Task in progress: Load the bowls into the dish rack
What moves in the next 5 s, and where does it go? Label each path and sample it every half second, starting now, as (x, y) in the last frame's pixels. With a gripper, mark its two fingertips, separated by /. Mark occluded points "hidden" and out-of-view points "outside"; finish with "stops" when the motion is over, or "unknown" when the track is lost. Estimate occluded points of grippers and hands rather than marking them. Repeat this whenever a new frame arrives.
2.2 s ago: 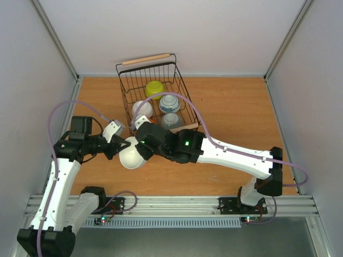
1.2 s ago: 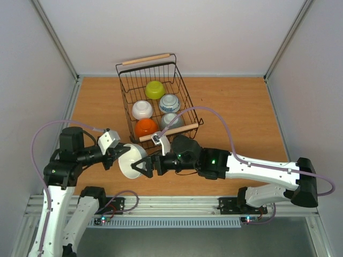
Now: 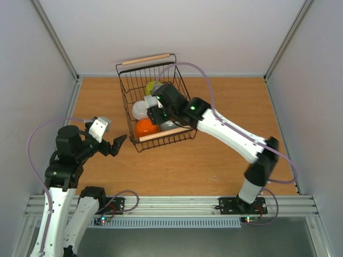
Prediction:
robot's right gripper: (142, 113)/(156, 106) (145, 105)/(155, 95) (149, 109)/(159, 99) (152, 109)/(160, 98) (153, 112)/(159, 100) (153, 114)/(161, 99) (146, 102)/(147, 102) (137, 114)/(137, 114) (136, 115)/(136, 115) (136, 115)/(136, 115) (142, 119)/(142, 119)

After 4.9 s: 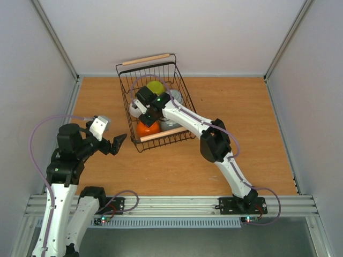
large white bowl: (155, 108) (155, 107) (154, 107) (154, 105) (154, 101) (153, 100) (153, 100) (153, 103) (152, 109) stops
small white bowl: (139, 109) (139, 109) (139, 109) (139, 108) (138, 104) (137, 101) (137, 99) (137, 98) stops
robot's right gripper: (141, 119)/(141, 119) (137, 107)/(137, 107) (135, 110)/(135, 110) (136, 112)/(136, 112) (132, 104)/(134, 102) (132, 105)/(134, 103) (133, 90)/(135, 88) (137, 87)/(140, 85) (143, 92)/(145, 89) (147, 71)/(158, 64) (188, 120)/(205, 114)

